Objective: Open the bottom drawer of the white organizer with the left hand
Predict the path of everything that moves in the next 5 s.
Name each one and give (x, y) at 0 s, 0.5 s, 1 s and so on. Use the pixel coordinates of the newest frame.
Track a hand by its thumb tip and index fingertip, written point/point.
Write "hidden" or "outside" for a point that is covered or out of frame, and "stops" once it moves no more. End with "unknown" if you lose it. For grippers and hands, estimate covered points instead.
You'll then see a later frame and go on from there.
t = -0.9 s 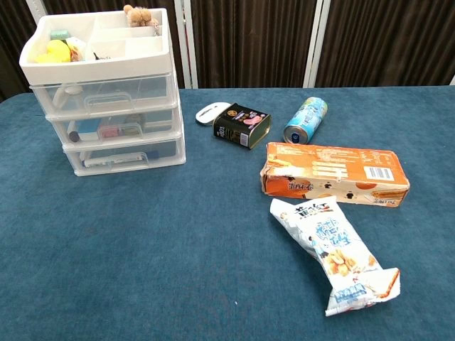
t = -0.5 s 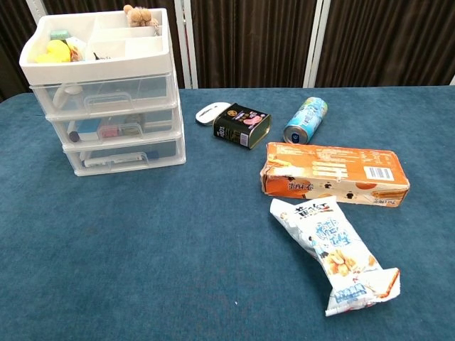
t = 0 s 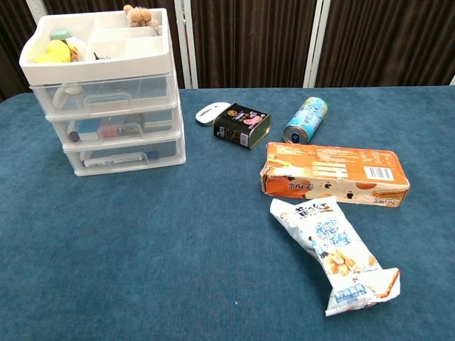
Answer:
clear plastic drawer: (125, 144) (125, 144) (125, 144) (125, 144) (125, 144) (126, 144) (127, 150) (128, 153) (128, 153) (128, 156) (129, 170)
white marker with blue cap: (121, 158) (121, 158) (121, 158) (121, 158) (121, 158) (121, 158) (123, 166) (124, 171) (124, 171) (125, 174) (129, 188)
left robot hand: outside outside (89, 167)/(82, 190) (122, 162)/(124, 182) (132, 163)/(137, 180) (145, 165)/(148, 178) (156, 178)/(151, 189) (147, 186)/(144, 187) (120, 174)/(136, 151) (106, 184)/(121, 167) (108, 195)/(127, 185)

